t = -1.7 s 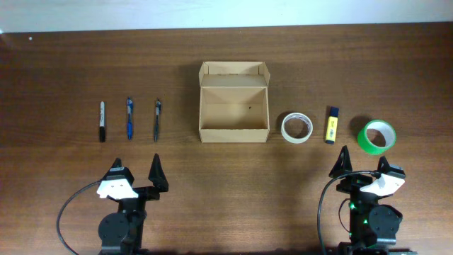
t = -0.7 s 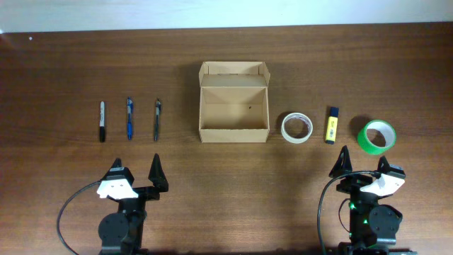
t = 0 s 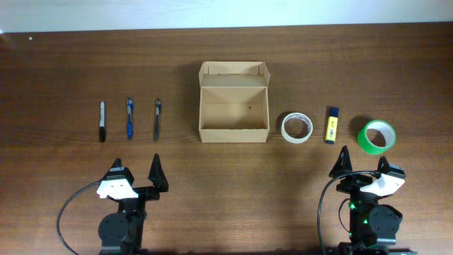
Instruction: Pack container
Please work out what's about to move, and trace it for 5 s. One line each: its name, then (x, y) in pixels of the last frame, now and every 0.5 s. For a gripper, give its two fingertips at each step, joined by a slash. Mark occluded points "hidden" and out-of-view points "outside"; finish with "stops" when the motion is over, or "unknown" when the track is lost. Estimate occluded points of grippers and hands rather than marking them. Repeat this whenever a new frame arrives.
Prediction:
robot's left gripper: (120, 159)/(155, 155) (132, 158)/(166, 158) (102, 87)/(150, 90) (102, 41)/(153, 49) (75, 36)/(131, 41) (43, 37)/(111, 42) (47, 43)/(113, 48) (46, 53)/(113, 58) (51, 65)/(116, 70) (52, 67)/(116, 72) (52, 68)/(116, 73)
robot's right gripper: (346, 148)/(381, 157) (336, 149)/(370, 154) (366, 136)/(417, 134) (380, 93)/(439, 86) (345, 66)/(386, 64) (372, 45)/(426, 37) (435, 71)/outside (380, 120)/(414, 136) (388, 107)/(421, 121) (382, 121)/(413, 136) (376, 139)/(392, 148)

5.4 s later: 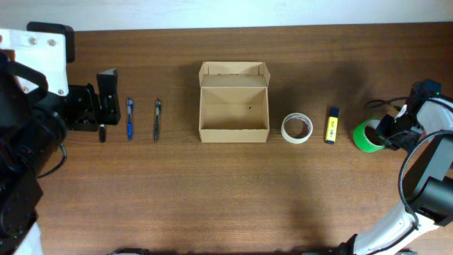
green tape roll: (371, 135) (352, 50) (244, 97) (216, 113) (216, 107) (231, 98) (239, 104) (248, 110) (252, 113) stops
open cardboard box: (234, 103) (234, 103) (234, 103) (234, 103) (234, 101) (234, 101) (238, 102) (242, 102) stops
robot's left gripper: (53, 69)/(116, 73) (48, 68)/(113, 72) (46, 76)/(110, 79) (42, 77)/(107, 79) stops
robot's right gripper: (381, 144)/(382, 144) (366, 51)/(367, 51) (242, 94)/(243, 94) (226, 108)/(226, 108) (228, 101)/(228, 101) (242, 96)/(242, 96) (249, 107)/(249, 107) (255, 107)/(263, 104) (250, 110)/(271, 103) (315, 55)/(354, 53) (319, 123)/(348, 125)

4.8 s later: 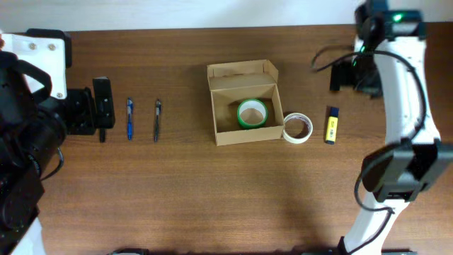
white tape roll: (297, 127) (297, 127) (297, 127) (297, 127) (297, 127) (296, 128) (296, 126) (301, 100) (274, 78) (249, 106) (250, 112)
robot's right gripper: (334, 96)/(367, 98) (297, 147)/(321, 145) (296, 148)/(319, 148) (298, 137)/(321, 135) (295, 122)/(317, 122) (297, 132)/(315, 132) (307, 132)/(307, 132) (335, 74)/(335, 74) (278, 84)/(278, 84) (263, 103)/(263, 103) (262, 105)/(262, 105)

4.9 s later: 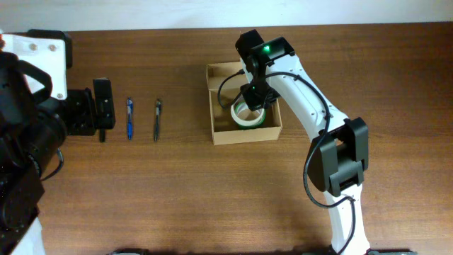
green tape roll: (250, 114) (255, 115) (258, 115) stops
white tape roll: (248, 111) (260, 114) (269, 115) (274, 115) (278, 115) stops
open cardboard box: (243, 103) (249, 104) (252, 104) stops
robot's right gripper: (261, 106)/(261, 106) (275, 108)/(276, 108) (269, 115)/(285, 109) (274, 80)/(306, 70) (361, 79)/(398, 86) (327, 122)/(360, 128) (313, 122)/(344, 127) (317, 122)/(342, 127) (311, 127)/(335, 130) (312, 126)/(337, 130) (321, 125)/(344, 131)

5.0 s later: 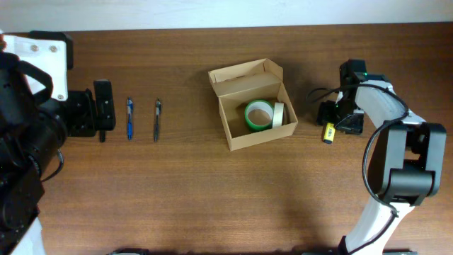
yellow highlighter: (331, 125) (331, 125) (332, 125) (332, 126) (332, 123) (331, 109) (301, 102) (274, 106) (262, 113) (258, 114) (258, 114)
robot's right gripper: (321, 125)/(344, 131) (320, 126)/(343, 132) (323, 126)/(339, 131) (328, 128)/(334, 129) (330, 131)/(332, 131) (342, 113)/(344, 114) (281, 104)/(283, 103) (270, 110)/(272, 109) (261, 114)/(272, 111) (255, 123)/(266, 119) (224, 115)/(248, 99)

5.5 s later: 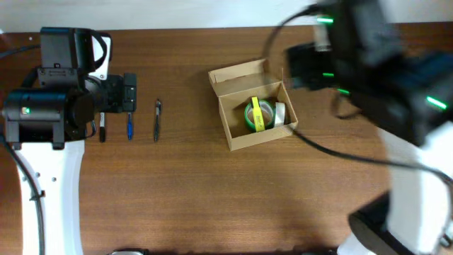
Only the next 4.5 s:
robot's left gripper: (78, 85)/(128, 88) (97, 101)/(138, 103) (123, 106)/(157, 111) (137, 119)/(164, 124) (139, 120)/(166, 124) (146, 115)/(171, 116) (151, 114)/(175, 116) (158, 114)/(168, 115) stops
robot's right gripper: (305, 55)/(361, 43) (424, 60)/outside (420, 72)/outside (401, 74)/outside (398, 75)/outside (397, 75)/outside (395, 75)/outside (388, 84)/outside (380, 92)/(443, 92) (393, 105)/outside

